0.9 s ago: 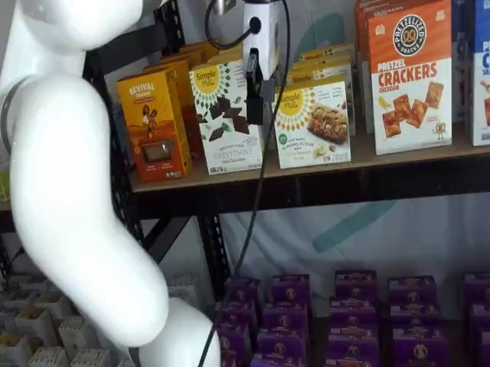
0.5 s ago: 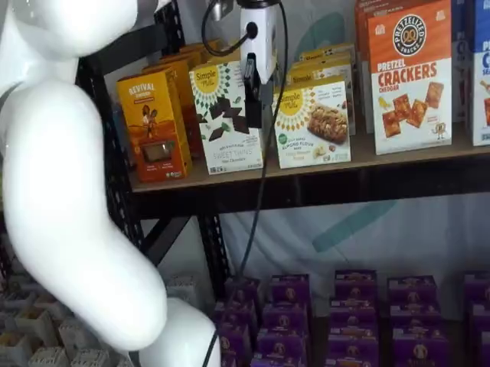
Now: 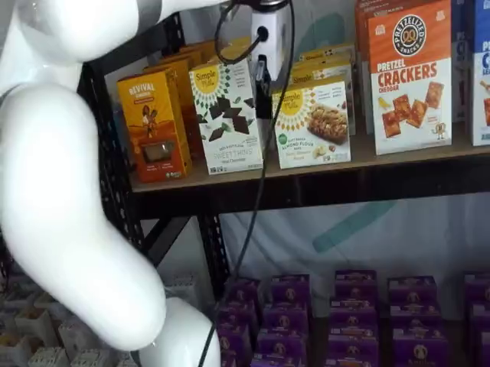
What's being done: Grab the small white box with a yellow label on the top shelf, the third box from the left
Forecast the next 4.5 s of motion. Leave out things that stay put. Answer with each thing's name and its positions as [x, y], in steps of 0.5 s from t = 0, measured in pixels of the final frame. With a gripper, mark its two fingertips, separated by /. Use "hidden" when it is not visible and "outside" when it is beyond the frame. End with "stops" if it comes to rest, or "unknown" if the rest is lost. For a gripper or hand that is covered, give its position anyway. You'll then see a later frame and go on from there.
white and yellow almond flour bar box: [312, 123] [312, 123] [312, 123] [312, 123] [311, 123] [311, 123] [310, 124] [310, 124] [309, 125] [302, 128]
gripper: [265, 117]/[275, 87] [288, 116]/[294, 84] [290, 119]/[297, 94] [292, 121]/[299, 100] [295, 122]/[300, 104] [295, 121]/[300, 104] [296, 121]/[299, 107] [296, 121]/[299, 110] [296, 121]/[298, 112] [287, 126]/[290, 116]

